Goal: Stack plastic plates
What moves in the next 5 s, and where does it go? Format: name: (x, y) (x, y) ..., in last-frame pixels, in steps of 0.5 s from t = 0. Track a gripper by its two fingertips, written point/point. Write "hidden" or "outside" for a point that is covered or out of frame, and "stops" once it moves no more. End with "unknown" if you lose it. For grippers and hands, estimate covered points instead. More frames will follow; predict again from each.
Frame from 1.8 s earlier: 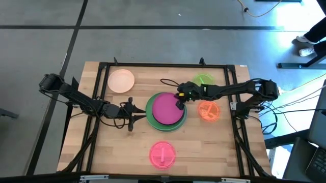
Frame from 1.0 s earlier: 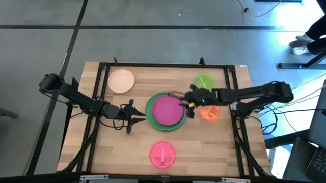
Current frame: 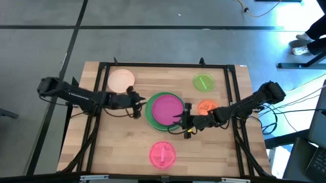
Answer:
pale pink plate: (121, 81) (121, 81) (121, 81) (121, 81) (121, 81) (122, 80) (132, 82) (148, 91) (160, 101) (163, 104) (162, 104)
robot's left gripper: (146, 99)/(147, 103) (130, 90)/(132, 92) (128, 88)/(130, 90) (127, 90)/(129, 92) (128, 91)/(128, 91) (128, 90)/(129, 90) (136, 93)/(136, 93) (149, 103)/(149, 104) (156, 114)/(156, 114) (159, 118)/(159, 119) (159, 117)/(159, 117)

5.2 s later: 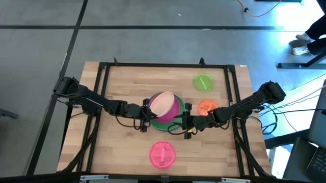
translucent orange plate: (208, 110) (208, 110) (208, 110) (208, 110) (208, 110) (208, 110) (208, 110) (208, 110) (206, 108) (196, 105) (179, 104)
robot's left gripper: (159, 117)/(159, 117) (159, 117)/(159, 118) (159, 117)/(158, 122) (154, 131)/(153, 135) (147, 130)/(147, 134) (146, 123)/(146, 128) stops
robot's right gripper: (173, 122)/(174, 117) (173, 122)/(174, 117) (173, 122)/(174, 118) (179, 124)/(179, 120) (190, 124)/(190, 119) (198, 124)/(199, 120) (200, 125)/(200, 121) (201, 122)/(202, 118) (202, 118)/(202, 117) (196, 112)/(196, 112) (182, 111)/(182, 111)

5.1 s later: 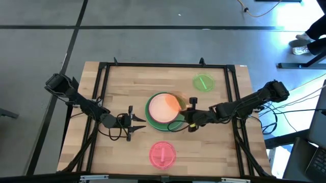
translucent orange plate: (175, 103) (168, 105) (166, 105) stops
robot's right gripper: (180, 112)/(180, 112) (170, 115)/(170, 115) (170, 115)/(170, 115) (170, 117)/(170, 113) (175, 109)/(175, 105) (182, 94)/(183, 90) (187, 90)/(189, 87) (191, 91)/(192, 88) (194, 92)/(196, 89) (197, 90)/(198, 88) (197, 89)/(197, 89)

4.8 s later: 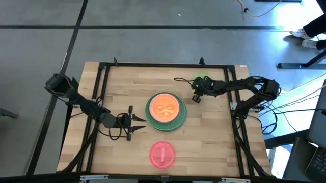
translucent lime green plate: (203, 82) (199, 82) (194, 82) (179, 91) (168, 103) stops
robot's right gripper: (197, 89)/(197, 89) (196, 88)/(196, 88) (192, 89)/(192, 89) (182, 98)/(182, 98) (174, 113)/(174, 113) (172, 114)/(172, 114) (171, 116)/(170, 112) (170, 122)/(169, 117) (176, 141)/(173, 137) (171, 145)/(170, 141) (171, 147)/(171, 143)

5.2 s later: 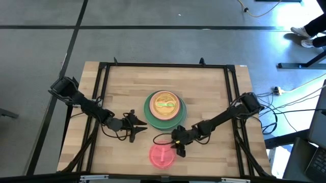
translucent hot pink plate: (162, 155) (165, 155) (168, 152) (168, 133) (166, 110) (166, 103) stops
robot's left gripper: (147, 124)/(148, 128) (147, 124)/(148, 128) (147, 125)/(147, 128) (147, 125)/(147, 128) (147, 125)/(147, 129) (147, 125)/(147, 129) (147, 125)/(147, 129) (146, 117)/(146, 121) (138, 107)/(138, 108) (133, 103)/(133, 103) (132, 101)/(132, 101)
robot's right gripper: (171, 147)/(171, 143) (170, 146)/(170, 144) (170, 141)/(170, 141) (170, 124)/(170, 124) (171, 97)/(171, 97) (171, 91)/(171, 91) (170, 92)/(170, 90) (175, 90)/(177, 86) (187, 96)/(188, 92) (198, 97)/(198, 97) (205, 97)/(205, 96)

